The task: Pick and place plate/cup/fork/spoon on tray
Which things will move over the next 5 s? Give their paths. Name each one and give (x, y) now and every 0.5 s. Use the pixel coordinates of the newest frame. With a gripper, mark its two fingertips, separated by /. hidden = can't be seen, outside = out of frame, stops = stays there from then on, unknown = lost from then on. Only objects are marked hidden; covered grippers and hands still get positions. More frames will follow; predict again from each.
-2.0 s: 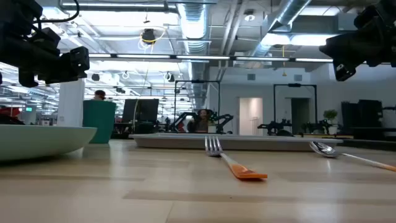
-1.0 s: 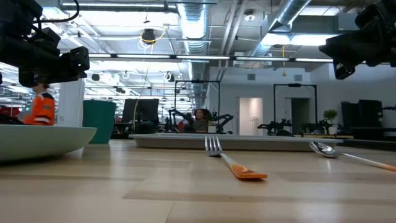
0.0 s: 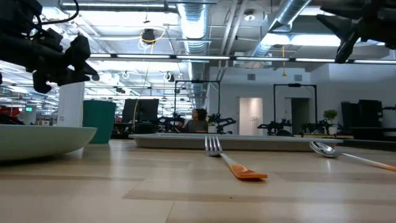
teal cup: (99, 122) (99, 122) (99, 122) (99, 122) (99, 122) (98, 122) (97, 121) (106, 114) (139, 89) (173, 86) (172, 113)
robot's left gripper: (91, 78)/(97, 74) (111, 59)/(113, 51) (115, 9)/outside (111, 44)/(119, 39) (95, 72)/(105, 67) (89, 93)/(98, 88) (85, 107)/(93, 103) (88, 111)/(89, 111) (122, 80)/(122, 80) (168, 82)/(168, 82) (167, 106)/(167, 106)
robot's right gripper: (323, 7)/(317, 17) (319, 15)/(314, 25) (321, 2)/(315, 13) outside/(298, 14) (288, 4)/(293, 17) (287, 9)/(292, 22) (285, 13)/(290, 25) (283, 17)/(288, 28) (282, 22)/(288, 32) (274, 37)/(282, 45) (274, 38)/(281, 46)

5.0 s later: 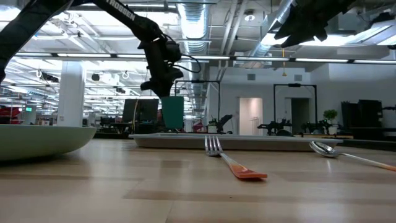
teal cup: (173, 112) (170, 121) stops
pale green plate: (32, 142) (32, 142) (32, 142) (32, 142) (32, 142) (32, 142) (32, 142) (32, 142) (32, 142) (36, 139) (57, 129)
robot's left gripper: (167, 106)/(167, 106) (164, 115)/(164, 115) (163, 115)/(163, 115) (163, 115)/(165, 115) (166, 108)/(171, 107) (153, 83)/(158, 80) (120, 67)/(123, 61) (72, 111)/(76, 107) (57, 125)/(55, 122) (39, 141)/(36, 140) (35, 142)/(35, 142)

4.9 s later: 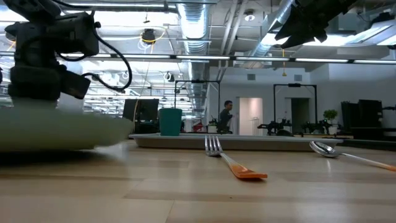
pale green plate: (53, 129) (73, 128) (118, 118) (162, 108) (181, 114) (182, 124) (186, 130) (192, 134) stops
robot's left gripper: (34, 142)/(34, 142) (45, 117)/(45, 117) (100, 91)/(100, 91) (133, 96)/(133, 96) (141, 117)/(141, 117) (141, 122)/(141, 122) (140, 122)/(145, 120) (143, 121)/(148, 118) (150, 105)/(153, 99) (152, 61)/(154, 54) (151, 65)/(152, 58)
robot's right gripper: (275, 39)/(282, 47) (275, 39)/(282, 47) (275, 39)/(282, 47) (275, 39)/(282, 47) (275, 39)/(282, 47) (275, 39)/(282, 47) (275, 39)/(282, 47) (276, 40)/(283, 49) (289, 60)/(300, 73) (252, 72)/(263, 91) (253, 80)/(264, 98)

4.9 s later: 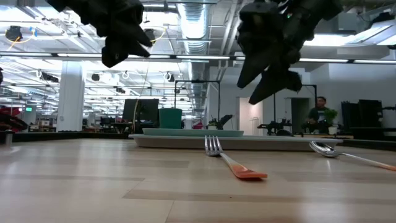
fork with orange handle: (231, 160) (231, 160) (231, 160) (231, 160) (231, 160) (231, 160) (239, 162) (260, 127) (271, 55) (256, 68) (272, 99)
robot's left gripper: (150, 56)/(151, 48) (172, 107)/(179, 98) (174, 110)/(185, 96) (174, 114)/(186, 103) (183, 139)/(199, 125) (209, 151)/(229, 140) (216, 148)/(219, 146) (233, 128)/(233, 128) (260, 54)/(260, 54) (249, 52)/(249, 52) (267, 90)/(267, 90)
robot's right gripper: (243, 82)/(255, 101) (265, 51)/(274, 71) (271, 3)/(276, 29) (263, 12)/(270, 33) (261, 18)/(267, 37) (263, 13)/(266, 33) (264, 12)/(266, 31) (270, 1)/(271, 22) outside outside outside

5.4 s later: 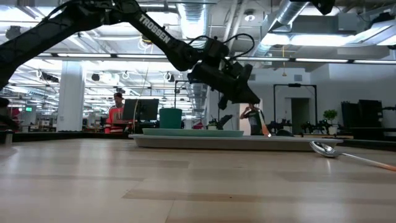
fork with orange handle: (261, 120) (260, 130) (258, 134) (257, 136) (256, 138) stops
robot's left gripper: (260, 102)/(260, 102) (256, 119)/(256, 119) (251, 125)/(252, 125) (249, 126)/(253, 124) (257, 106)/(263, 102) (248, 20)/(252, 12) (257, 3)/outside (309, 96)/(325, 92) (316, 117)/(327, 111) (313, 138)/(323, 135) (313, 149)/(320, 148)
robot's right gripper: outside outside outside outside (298, 21)/(303, 36) (322, 57)/(327, 69) (381, 51)/(382, 70) outside outside outside outside

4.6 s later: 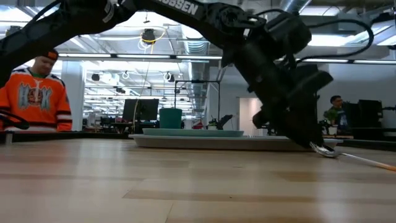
spoon with orange handle: (352, 157) (346, 161) (328, 159) (336, 149) (328, 98) (310, 58) (293, 43) (288, 76) (283, 109) (280, 125) (278, 128)
robot's left gripper: (312, 145)/(322, 143) (316, 150)/(319, 150) (323, 147)/(323, 147) (327, 141)/(327, 141) (316, 90)/(316, 90) (307, 35)/(307, 35) (287, 41)/(287, 41) (272, 75)/(272, 75) (270, 99)/(270, 99) (270, 117)/(270, 117) (267, 119)/(267, 119)

